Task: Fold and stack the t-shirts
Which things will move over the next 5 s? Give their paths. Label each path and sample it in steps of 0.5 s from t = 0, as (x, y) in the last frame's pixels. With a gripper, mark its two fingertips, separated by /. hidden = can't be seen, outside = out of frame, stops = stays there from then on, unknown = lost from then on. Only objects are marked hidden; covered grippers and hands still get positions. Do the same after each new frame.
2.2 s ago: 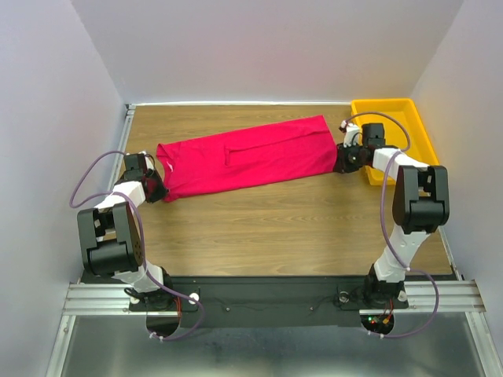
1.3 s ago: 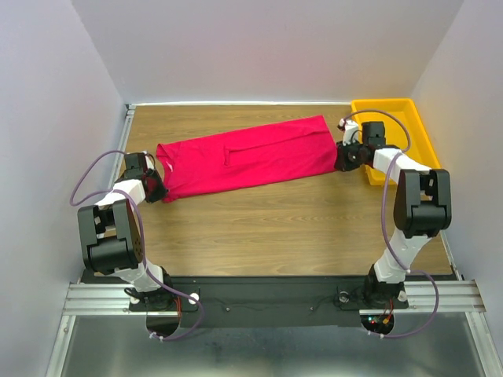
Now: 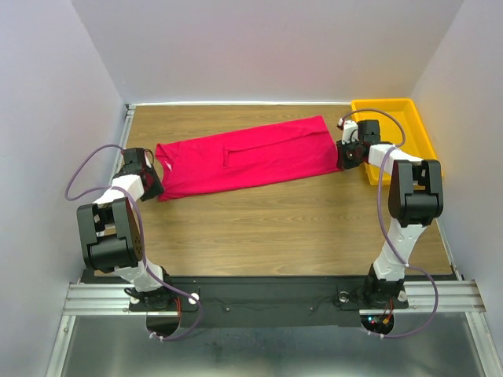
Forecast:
red t-shirt: (247, 158) (247, 158) (247, 158) (247, 158) (247, 158) (247, 158) (247, 158) (250, 161) (270, 179) (272, 182) (273, 183)
robot's left gripper: (153, 196)/(160, 193) (148, 199)/(158, 194) (133, 176)/(146, 170) (134, 167)/(153, 157) (145, 180)/(163, 171) (147, 180)/(164, 170) (150, 181)/(166, 171) (152, 183)/(168, 173) (160, 186)/(174, 176) (165, 195)/(178, 184) (169, 204)/(181, 191)
robot's right gripper: (340, 166)/(342, 166) (340, 166)/(342, 166) (336, 166)/(340, 165) (327, 164)/(332, 154) (337, 174)/(336, 162) (338, 178)/(337, 168) (338, 175)/(338, 167) (337, 172)/(337, 172) (352, 216)/(352, 216) (351, 216)/(352, 200) (283, 154)/(289, 148)

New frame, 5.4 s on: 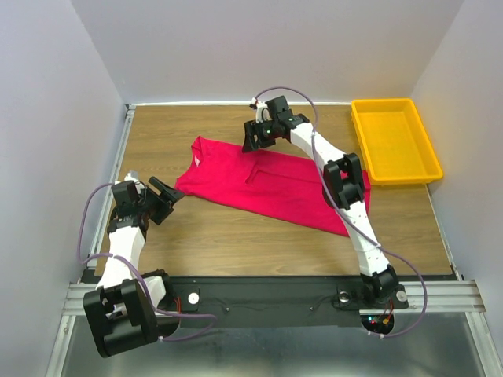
red t-shirt: (274, 185) (274, 185) (274, 185) (273, 182) (284, 171) (291, 164) (291, 164) (291, 164) (290, 164) (285, 168) (269, 185)
robot's left gripper: (172, 208)/(183, 194) (174, 208)/(184, 194) (174, 207)/(185, 193) (174, 207)/(185, 193) (175, 210)/(185, 195) (195, 205)/(206, 192) (250, 199)/(262, 188) (283, 202)/(289, 194) (288, 198)/(289, 196) (270, 202)/(270, 202) (237, 213)/(239, 212)
robot's right gripper: (243, 151)/(255, 147) (246, 148)/(255, 144) (248, 154)/(253, 151) (252, 151)/(252, 151) (272, 133)/(272, 133) (277, 128)/(291, 128) (309, 142)/(327, 133) (337, 168)/(356, 163) stops

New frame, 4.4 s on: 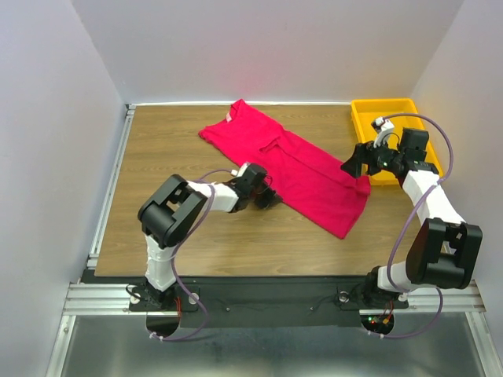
red t-shirt: (288, 165) (273, 181) (266, 188) stops
robot's left gripper: (280, 199)/(280, 199) (241, 212)/(241, 212) (232, 205)/(244, 200) (261, 215)/(273, 226) (284, 255)/(293, 270) (286, 260)/(294, 273) (280, 259)/(288, 271) (287, 263)/(287, 263) (288, 264)/(288, 265) stops
robot's right gripper: (341, 166)/(358, 159) (340, 167)/(356, 160) (337, 195)/(347, 179) (343, 222)/(340, 201) (345, 234)/(341, 212) (345, 235)/(342, 213) (345, 237)/(341, 216) (346, 242)/(340, 220) (340, 249)/(333, 233) (342, 247)/(337, 236) (337, 241)/(337, 241)

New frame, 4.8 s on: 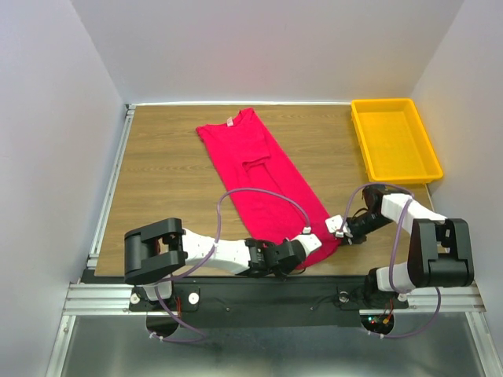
red t-shirt: (267, 189) (266, 188) (263, 182) (261, 176) (259, 173) (257, 170) (255, 166) (254, 164) stops
robot's left gripper: (288, 266)/(289, 267) (287, 268)/(287, 268) (289, 258)/(289, 259) (280, 234)/(280, 234) (267, 213)/(268, 213) (254, 195)/(254, 196) (245, 181)/(246, 181) (238, 171)/(238, 171) stops
robot's right gripper: (339, 245)/(337, 240) (336, 238)/(336, 238) (332, 223)/(332, 223) (326, 209)/(326, 209) (307, 189)/(307, 189) (298, 175)/(298, 175) (287, 160)/(287, 160) (279, 153)/(279, 153) stops

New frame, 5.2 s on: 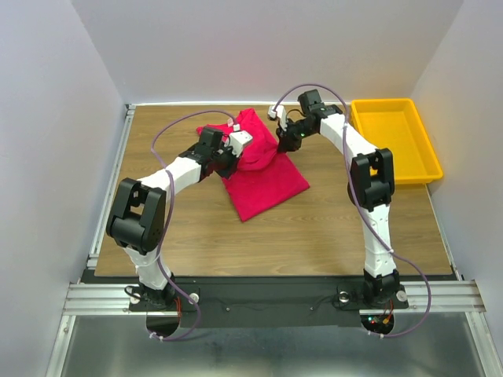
robot's left gripper: (235, 169)/(236, 170) (213, 146)/(232, 156) (200, 148)/(222, 155) (201, 164)/(222, 170) (205, 169)/(225, 175) (234, 172)/(247, 174) (267, 175)/(276, 177) (256, 162)/(266, 162) (248, 154)/(260, 154) (195, 149)/(219, 148) (194, 187)/(215, 184)
robot's right gripper: (277, 152)/(277, 150) (275, 137)/(282, 130) (280, 150)/(281, 149) (271, 155)/(271, 155) (264, 136)/(264, 136) (278, 143)/(279, 142) (294, 179)/(295, 179) (295, 183)/(296, 183) (298, 189)/(299, 188) (298, 179)/(308, 174) (298, 183)/(305, 180)

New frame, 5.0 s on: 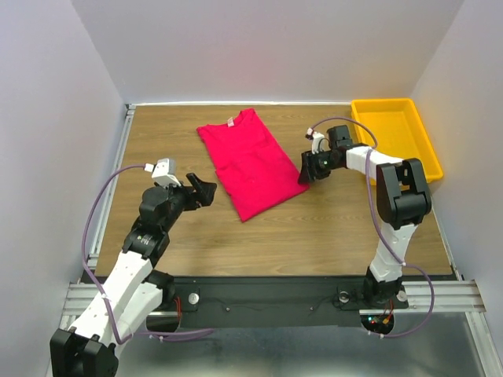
red t-shirt: (254, 163) (264, 177) (269, 182) (270, 184) (270, 184) (270, 184) (270, 184) (271, 183) (270, 173) (270, 162) (270, 160)
robot's left gripper: (194, 187)/(215, 184) (204, 196)/(222, 193) (211, 180)/(230, 187) (246, 210)/(250, 234) (251, 228)/(250, 249) (252, 227)/(252, 239) (251, 232)/(251, 233) (252, 232)/(252, 232) (251, 224)/(251, 224) (243, 188)/(243, 188) (241, 159)/(241, 159)
robot's right gripper: (298, 183)/(305, 180) (307, 210)/(307, 210) (315, 199)/(321, 184) (313, 223)/(309, 203) (314, 229)/(309, 210) (314, 233)/(308, 214) (314, 230)/(309, 212) (312, 223)/(311, 219) (310, 210)/(310, 210) (303, 173)/(303, 173) (303, 151)/(303, 151)

